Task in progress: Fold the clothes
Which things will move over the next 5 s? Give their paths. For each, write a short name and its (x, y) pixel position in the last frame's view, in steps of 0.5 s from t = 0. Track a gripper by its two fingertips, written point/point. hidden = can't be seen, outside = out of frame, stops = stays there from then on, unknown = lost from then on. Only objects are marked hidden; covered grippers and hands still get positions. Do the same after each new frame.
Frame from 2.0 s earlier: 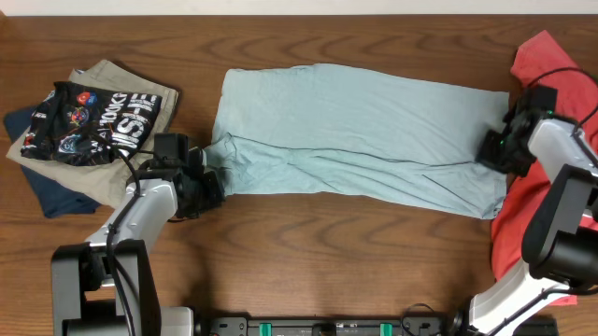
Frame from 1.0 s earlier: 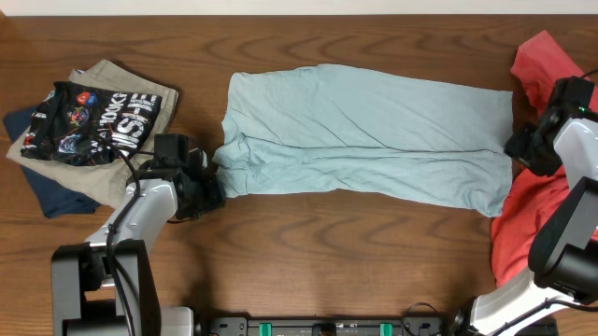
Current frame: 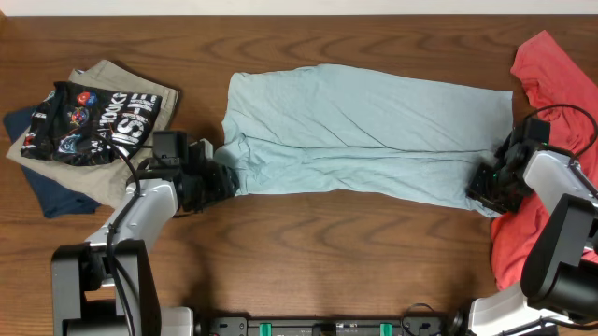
light blue T-shirt: (362, 137) (348, 159) (342, 169) (341, 171) (341, 172) (341, 172) (341, 172) (341, 172) (341, 172) (339, 178) (335, 187)
robot's left gripper: (220, 189)/(239, 182) (212, 213)/(213, 213) (178, 232)/(189, 225) (199, 226)/(216, 216) (223, 227)/(238, 218) (225, 219)/(233, 214) (253, 194)/(254, 193) (265, 175)/(275, 170) (221, 161)/(238, 157) (213, 184)/(230, 179) (211, 221)/(226, 213)
robot's right gripper: (470, 196)/(484, 203) (471, 199)/(485, 206) (465, 212)/(480, 219) (465, 211)/(481, 220) (464, 211)/(481, 220) (464, 211)/(481, 220) (464, 211)/(481, 220) (464, 211)/(481, 220) (482, 172)/(502, 182) (453, 176)/(472, 183) (456, 207)/(474, 214)

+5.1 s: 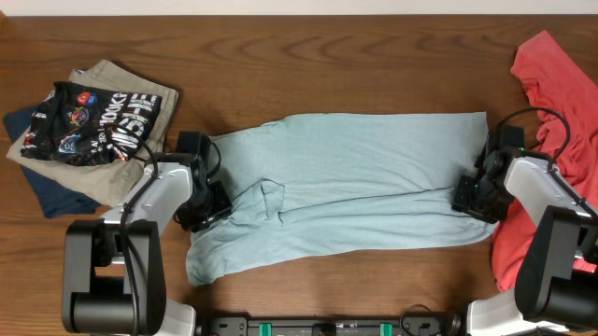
robot's left gripper: (211, 224)/(226, 216) (199, 151)/(225, 139) (214, 111)/(240, 108) (218, 147)/(240, 145) (236, 147)/(240, 147) (229, 134)/(248, 134) (230, 127)/(250, 127) (250, 137)/(251, 137) (243, 126)/(244, 126) (242, 131)/(243, 131) (242, 132)/(243, 132)
robot's right gripper: (456, 210)/(473, 217) (460, 175)/(487, 184) (454, 173)/(480, 181) (453, 174)/(479, 182) (453, 174)/(479, 182) (453, 172)/(479, 180) (453, 171)/(479, 179) (454, 171)/(480, 179) (459, 133)/(487, 141) (465, 111)/(492, 120) (474, 117)/(487, 122)

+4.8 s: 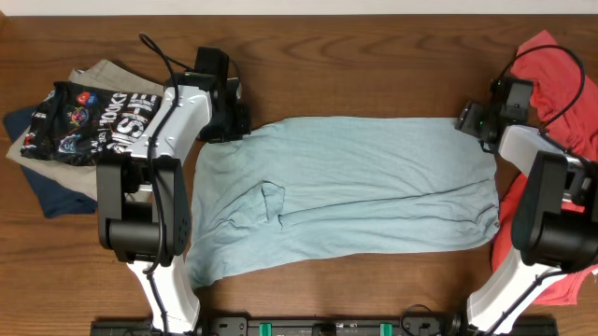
light blue T-shirt: (335, 192) (336, 193) (336, 198) (333, 215) (332, 224) stops
robot's left gripper: (242, 132)/(243, 131) (238, 132)/(239, 132) (224, 138)/(225, 138) (218, 176)/(220, 175) (220, 222)/(222, 222) (223, 237)/(233, 236) (239, 187)/(266, 183) (267, 188)/(292, 188) (261, 199)/(262, 199) (284, 234)/(285, 234) (252, 219)/(282, 219)
robot's right gripper: (465, 114)/(493, 124) (481, 127)/(481, 127) (510, 137)/(510, 137) (506, 179)/(506, 179) (506, 201)/(509, 202) (488, 190)/(508, 198) (469, 198)/(487, 205) (466, 203)/(484, 210) stops

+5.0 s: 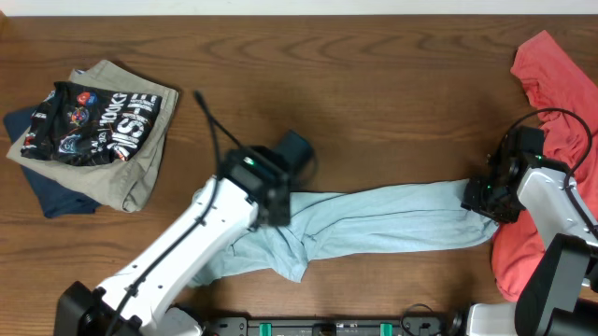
robot's left gripper: (252, 219)/(282, 219) (224, 206)/(241, 202) (231, 217)/(246, 214) (225, 222)/(226, 221) (188, 207)/(189, 207) (174, 230)/(181, 225) (166, 235)/(186, 223) (227, 211)/(250, 203) (278, 233)/(295, 231) (289, 228)/(306, 228) (281, 242)/(298, 243)

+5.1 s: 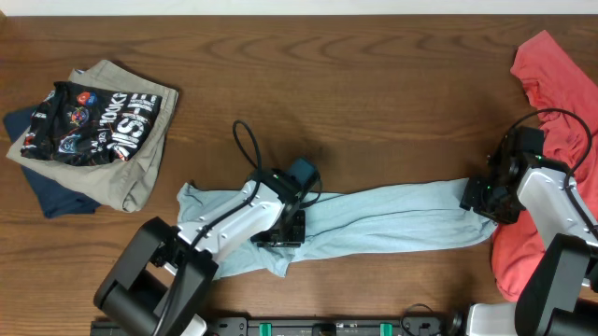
robot's left gripper: (280, 243)/(297, 243) (285, 243)/(286, 243) (307, 209)/(308, 209) (329, 223)/(330, 223) (292, 207)/(314, 209) (231, 206)/(253, 202) (211, 222)/(226, 215) (209, 230)/(210, 230) (221, 222)/(227, 220) (229, 220)/(239, 216) (207, 236)/(213, 233)

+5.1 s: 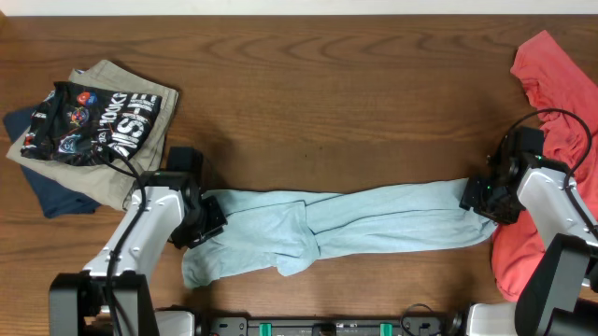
light blue T-shirt: (327, 227) (327, 227) (327, 227) (327, 227) (320, 223) (311, 217) (311, 217) (312, 217) (318, 214) (339, 203) (339, 203)
robot's left gripper: (208, 236)/(217, 231) (229, 204)/(249, 201) (291, 203)/(311, 210) (300, 210)/(318, 218) (297, 198)/(298, 198) (279, 186)/(283, 186) (277, 189)/(282, 189) stops
robot's right gripper: (464, 204)/(486, 213) (464, 204)/(486, 213) (464, 204)/(485, 213) (464, 204)/(485, 213) (462, 203)/(484, 213) (462, 203)/(484, 212) (447, 190)/(472, 201) (438, 196)/(450, 201) (457, 184)/(457, 184) (469, 155)/(493, 167) (476, 159)/(502, 167)

